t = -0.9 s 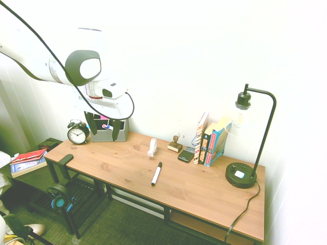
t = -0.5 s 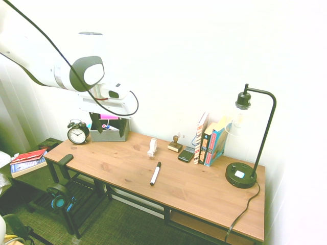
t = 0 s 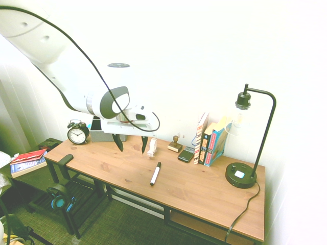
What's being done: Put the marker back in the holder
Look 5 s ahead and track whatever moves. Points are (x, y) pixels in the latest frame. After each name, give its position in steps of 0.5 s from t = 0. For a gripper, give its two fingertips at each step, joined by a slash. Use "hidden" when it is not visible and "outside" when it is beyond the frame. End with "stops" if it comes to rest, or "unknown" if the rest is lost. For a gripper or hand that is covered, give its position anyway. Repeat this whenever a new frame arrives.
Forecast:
white marker with black cap: (156, 174) (156, 174) (156, 174) (155, 173) (150, 162) (145, 152) (112, 134) (70, 115) (76, 111) (83, 114) (90, 118)
gripper: (142, 151)/(122, 149) (159, 162)/(141, 160) (167, 168)/(149, 166) (165, 171)/(151, 170) (164, 175)/(156, 174) (160, 169)/(159, 169) (109, 136)/(108, 135) (60, 110)/(59, 110) (78, 111)/(77, 111) (88, 114)/(88, 114) (92, 119)/(92, 118)

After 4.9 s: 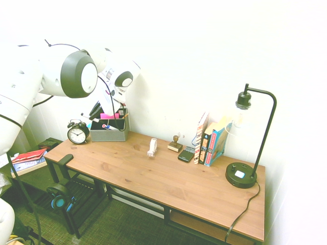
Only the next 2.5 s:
white marker with black cap: (90, 117) (91, 120) (90, 122) (91, 121) (97, 130) (97, 130)
gripper: (92, 118)/(92, 117) (93, 120)/(92, 119) (92, 122)/(92, 121) (93, 122)/(92, 119) (97, 125)/(95, 118) (105, 121)/(98, 112)

